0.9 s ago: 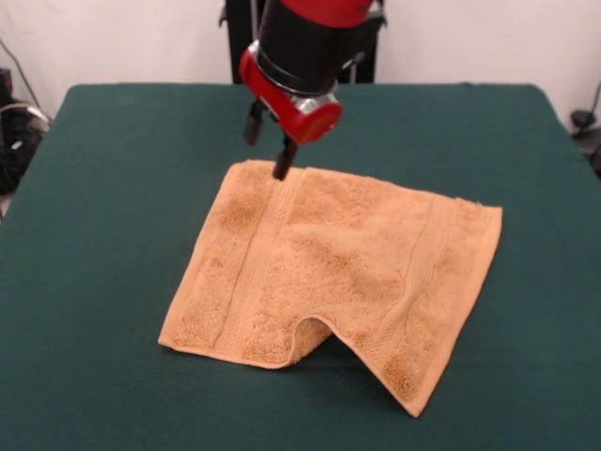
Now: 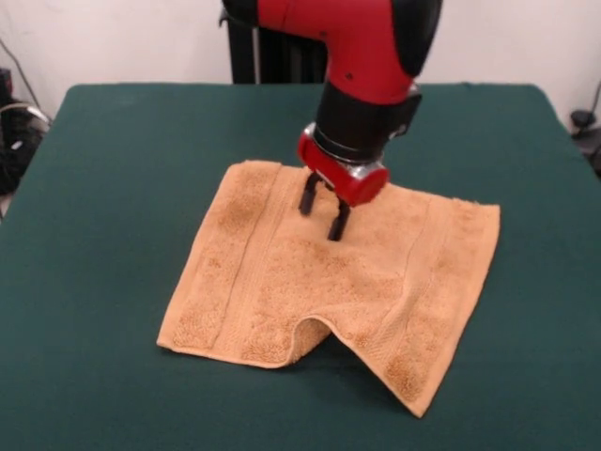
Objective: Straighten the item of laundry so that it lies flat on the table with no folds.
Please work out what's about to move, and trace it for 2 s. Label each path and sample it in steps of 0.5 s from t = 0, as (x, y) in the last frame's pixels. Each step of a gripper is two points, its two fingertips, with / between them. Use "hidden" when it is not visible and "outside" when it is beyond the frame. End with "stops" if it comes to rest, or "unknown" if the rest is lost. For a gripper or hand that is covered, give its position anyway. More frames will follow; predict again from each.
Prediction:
gripper: (331, 241)/(311, 220) (264, 160)/(250, 136) (253, 107)/(241, 81) (250, 149)/(238, 126) (241, 172)/(229, 151)

